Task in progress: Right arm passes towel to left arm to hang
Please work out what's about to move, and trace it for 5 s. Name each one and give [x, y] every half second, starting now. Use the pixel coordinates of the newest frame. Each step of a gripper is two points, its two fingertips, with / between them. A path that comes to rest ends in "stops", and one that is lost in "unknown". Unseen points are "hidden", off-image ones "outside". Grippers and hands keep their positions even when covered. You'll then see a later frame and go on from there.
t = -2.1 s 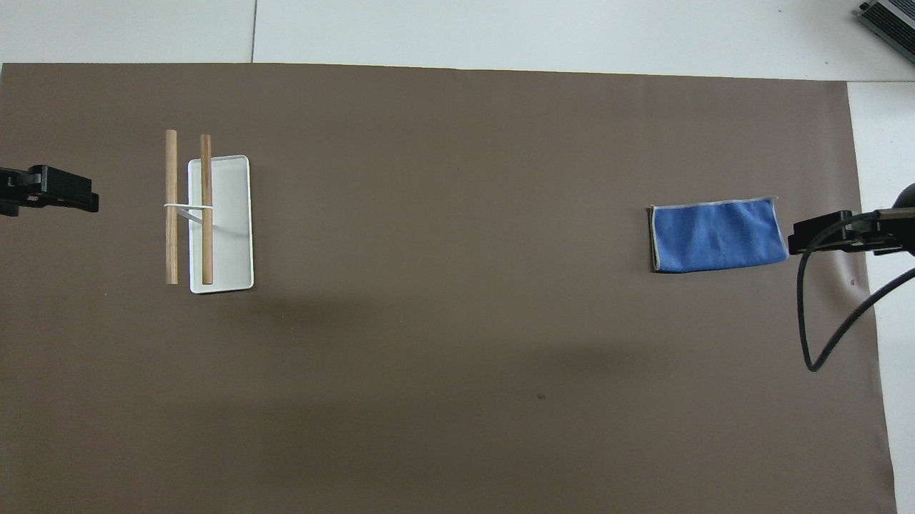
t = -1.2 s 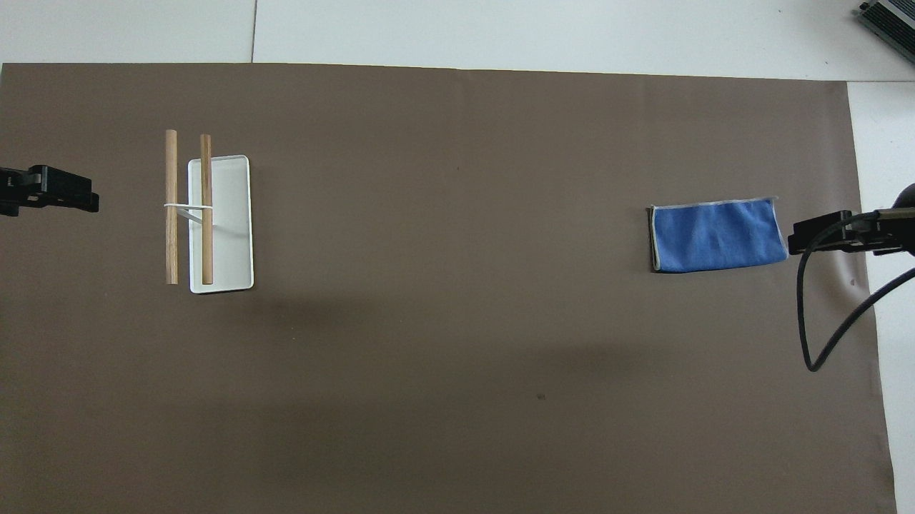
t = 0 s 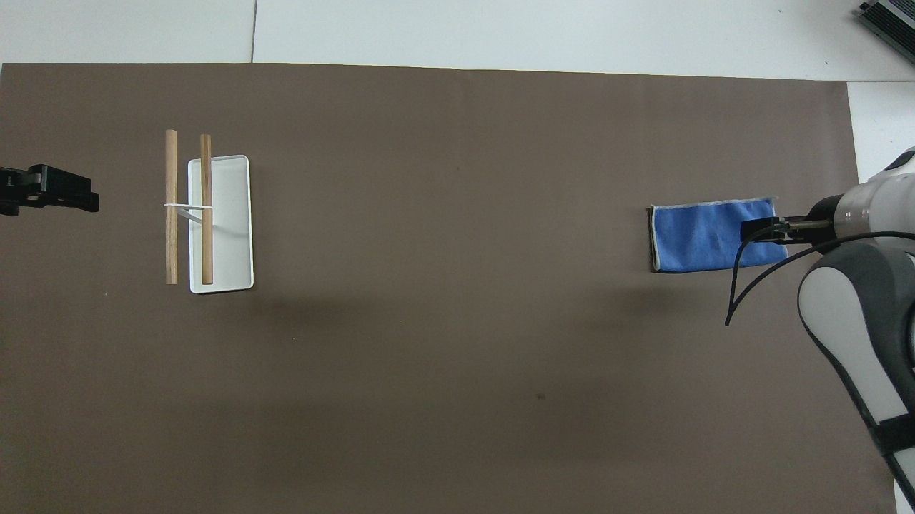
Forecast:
blue towel: [716, 236] [716, 236] [716, 236] [716, 235] [715, 233] [714, 229] [714, 226] [661, 225] [527, 220] [461, 223] [431, 205]
robot's left gripper: [91, 203]/[15, 207] [91, 203]/[15, 207] [91, 203]/[15, 207] [91, 203]/[15, 207] [91, 203]/[15, 207] [91, 203]/[15, 207] [91, 203]/[15, 207] [91, 203]/[15, 207] [91, 203]/[15, 207] [129, 202]/[62, 211] [256, 190]/[215, 236]
robot's right gripper: [805, 235]/[744, 234] [765, 231]/[713, 231] [742, 234]/[696, 235] [731, 232]/[704, 233] [717, 227]/[715, 227] [732, 217]/[730, 217] [720, 218]/[718, 218] [646, 206]/[644, 205] [550, 208]/[548, 207] [470, 205]/[468, 203] [438, 170]/[437, 168]

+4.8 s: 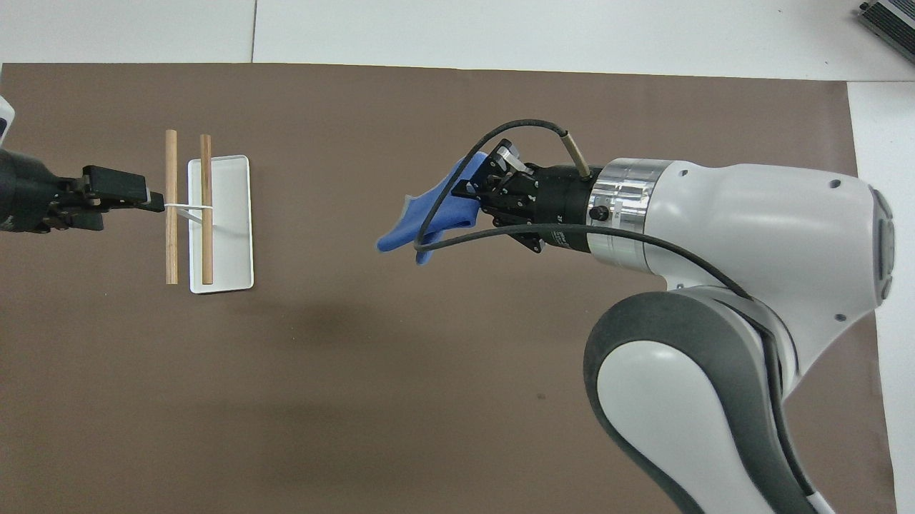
blue towel: [436, 210] [418, 195] [409, 187] [408, 186] [408, 186] [410, 193] [397, 206] [368, 210] [321, 193] [230, 173] [181, 172]
robot's left gripper: [209, 201]/[162, 235] [342, 161]/[319, 230] [379, 141]/[372, 217] [373, 145]/[370, 195] [375, 176]/[373, 190] [372, 193]/[372, 195] [369, 187]/[369, 189] [343, 178]/[343, 180] [267, 154]/[266, 156] [185, 121]/[184, 122] [111, 121]/[110, 122]
robot's right gripper: [448, 176]/[447, 173] [434, 166]/[433, 164] [433, 167]/[432, 164] [433, 167]/[432, 164] [434, 167]/[433, 164] [435, 172]/[434, 169] [483, 177]/[465, 137] [637, 172]/[596, 119] [743, 202]/[679, 171] [811, 242]/[737, 225] [856, 252]/[781, 240]

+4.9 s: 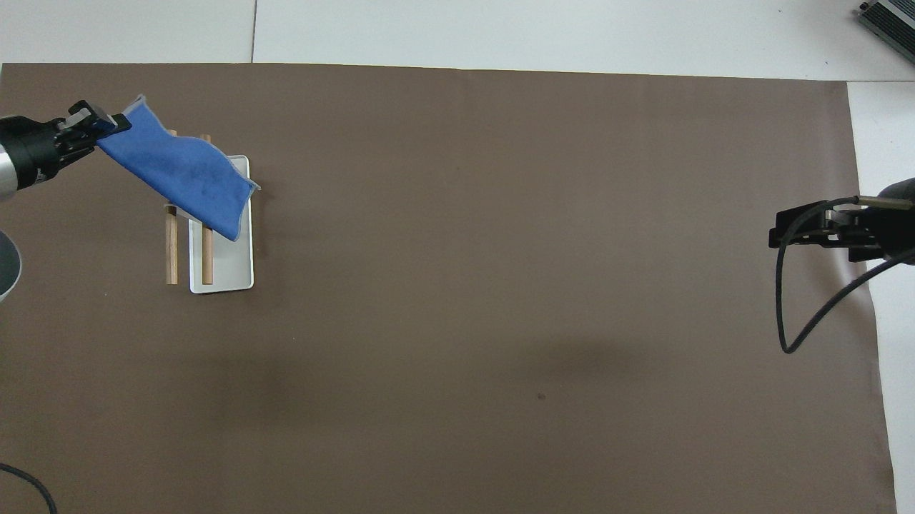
blue towel: [183, 171] [169, 175] [174, 183] [181, 192] [183, 194] [188, 196] [197, 197] stops
robot's left gripper: [124, 120]/[123, 121] [97, 140]/[97, 141] [111, 176]/[110, 177] [119, 192]/[118, 193] [125, 199]/[124, 200] [138, 208]/[137, 209] [148, 209]/[144, 214] [148, 186]/[120, 216] [139, 176]/[106, 204] [82, 175]/[30, 194] [30, 196]/outside

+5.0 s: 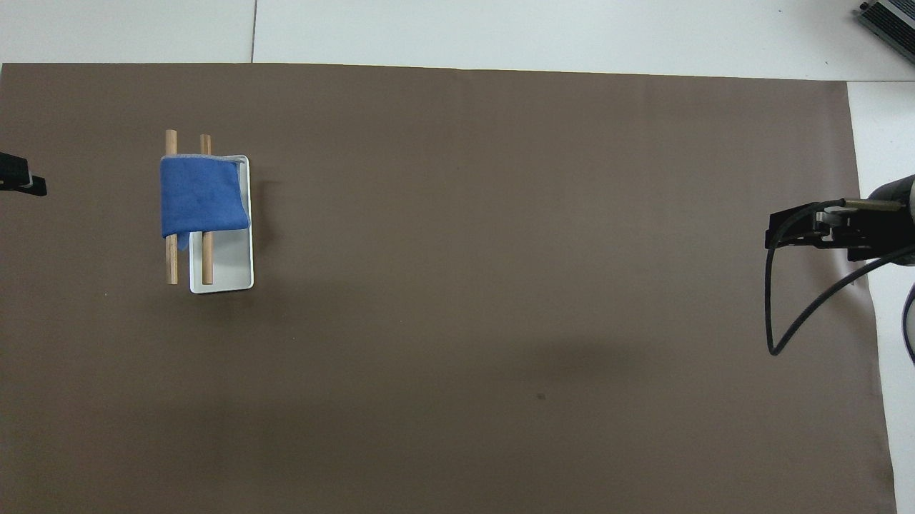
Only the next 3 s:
robot's left gripper: [30, 196]/outside [54, 211]/outside [77, 215]/outside [92, 215]/[11, 217] [108, 220]/[28, 220] [119, 226]/[40, 225] [122, 229]/[45, 229]

